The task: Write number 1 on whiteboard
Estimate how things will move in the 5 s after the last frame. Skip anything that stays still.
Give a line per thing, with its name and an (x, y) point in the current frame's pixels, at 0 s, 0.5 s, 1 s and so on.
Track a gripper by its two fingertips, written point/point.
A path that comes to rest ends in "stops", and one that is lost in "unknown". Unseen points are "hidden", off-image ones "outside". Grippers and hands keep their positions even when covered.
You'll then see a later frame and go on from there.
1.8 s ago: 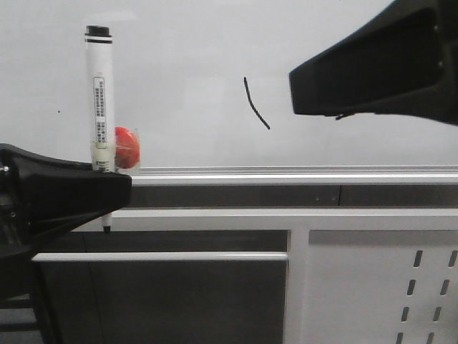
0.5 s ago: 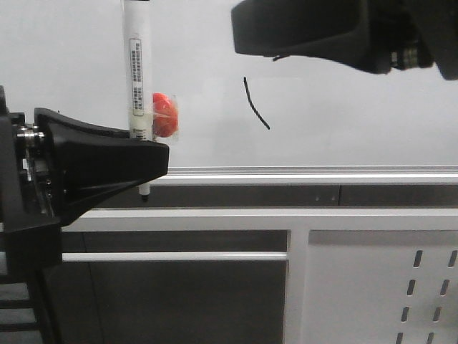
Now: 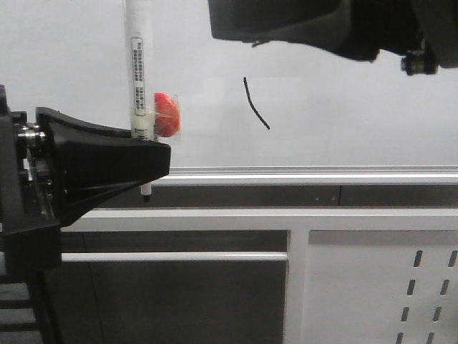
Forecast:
white marker with red magnet: (142, 95) (149, 96) (156, 96) (165, 97) (172, 97) (170, 91) (169, 88) (167, 85) (164, 82) (164, 78) (179, 66)
robot's left gripper: (166, 150)/(171, 154) (172, 141)/(177, 145) (184, 157)/(190, 162) (187, 157)/(192, 161) (198, 155)/(203, 160) (193, 147)/(199, 151) (193, 145)/(198, 148) (190, 141)/(200, 148) (166, 127)/(203, 143) (140, 173)/(174, 199) (59, 162)/(96, 183)
robot's right gripper: (282, 5)/(321, 11) (224, 46)/(265, 46) (184, 44)/(227, 43) (181, 42)/(225, 42) (181, 58)/(223, 55) (183, 58)/(225, 55) (207, 53)/(222, 52) (210, 48)/(223, 47) (206, 43)/(219, 42) (207, 42)/(220, 41) (226, 43)/(239, 42)

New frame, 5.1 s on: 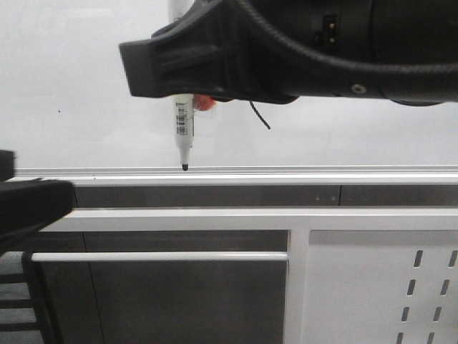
white marker with red magnet: (182, 63) (188, 44) (190, 42) (190, 38) (189, 32) (176, 44) (163, 55) hidden (152, 138) (148, 115) (134, 98)
robot's left gripper: (33, 169)/(72, 188) (6, 163)/(49, 178) (5, 162)/(47, 177) (6, 163)/(45, 176) (6, 163)/(45, 176) (6, 163)/(45, 176) (12, 183)/(51, 197) (14, 190)/(52, 205) (8, 189)/(48, 202) stops
robot's right gripper: (227, 41)/(240, 38) (235, 21)/(247, 17) (236, 18)/(249, 15) (237, 15)/(250, 11) (240, 2)/outside outside (199, 17)/(207, 3) (191, 72)/(196, 57) (193, 108)/(193, 92) (200, 94)/(199, 78) (175, 83)/(173, 66)

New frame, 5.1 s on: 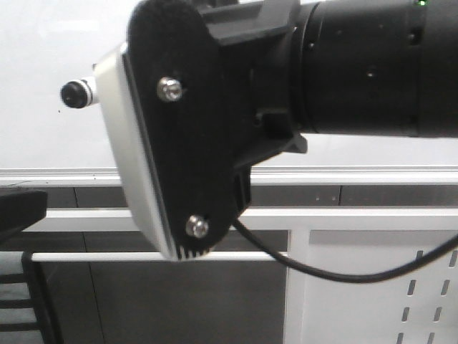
white marker with red magnet: (131, 95) (132, 89) (132, 102) (131, 128) (129, 137) (127, 128) hidden hidden (114, 85) (112, 80) (108, 74)
robot's left gripper: (5, 188)/(45, 200) (1, 187)/(41, 198) (0, 187)/(41, 198) (0, 187)/(41, 198) outside/(40, 198) outside/(40, 198) (4, 188)/(44, 200) (7, 188)/(47, 201) (46, 180)/(81, 201) (63, 174)/(96, 198) (101, 126)/(124, 147)
robot's right gripper: (179, 75)/(176, 58) (175, 87)/(173, 72) (179, 70)/(177, 55) (174, 90)/(173, 76) (173, 138)/(171, 125) (149, 137)/(148, 122) (111, 175)/(113, 157) (149, 113)/(161, 101) (186, 58)/(200, 52) (150, 30)/(166, 26) (164, 30)/(179, 26)

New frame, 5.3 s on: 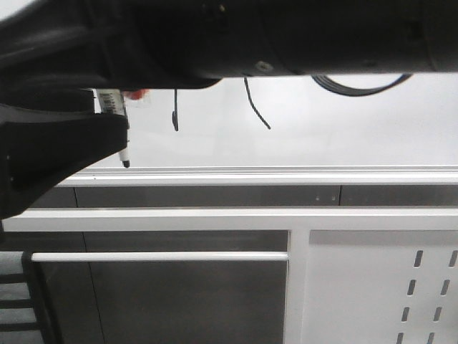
white marker with red magnet: (105, 70) (101, 68) (99, 67) (99, 65) (99, 63) (92, 55) (79, 42) (42, 35) (31, 55) (30, 72) (28, 81)
robot's left gripper: (103, 109)/(126, 127) (103, 110)/(126, 127) (108, 113)/(121, 123) (113, 116)/(118, 120) (113, 116)/(118, 119) (111, 109)/(115, 111) (95, 96)/(100, 98) (55, 87)/(61, 88) (45, 102)/(52, 103) (49, 135)/(55, 135) (42, 133)/(49, 134)
robot's right gripper: (156, 21)/(172, 18) (152, 18)/(167, 14) (151, 16)/(166, 13) (152, 12)/(167, 9) (153, 13)/(168, 10) (125, 21)/(190, 10) outside outside stops

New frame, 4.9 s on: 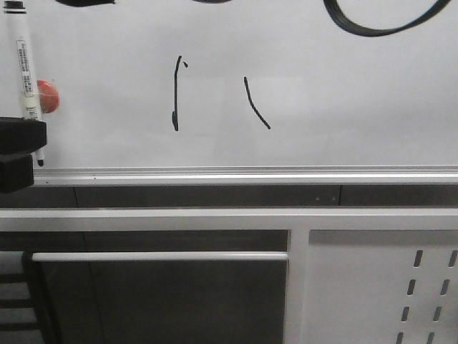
white marker with red magnet: (27, 84) (21, 75) (16, 64) (11, 62) stops
robot's left gripper: (42, 134)/(49, 135) (38, 124)/(45, 125) (37, 111)/(43, 111) (26, 109)/(33, 108) (25, 108)/(32, 108) (26, 108)/(33, 108) (22, 108)/(39, 107) (16, 109)/(46, 107) outside/(12, 94) outside outside

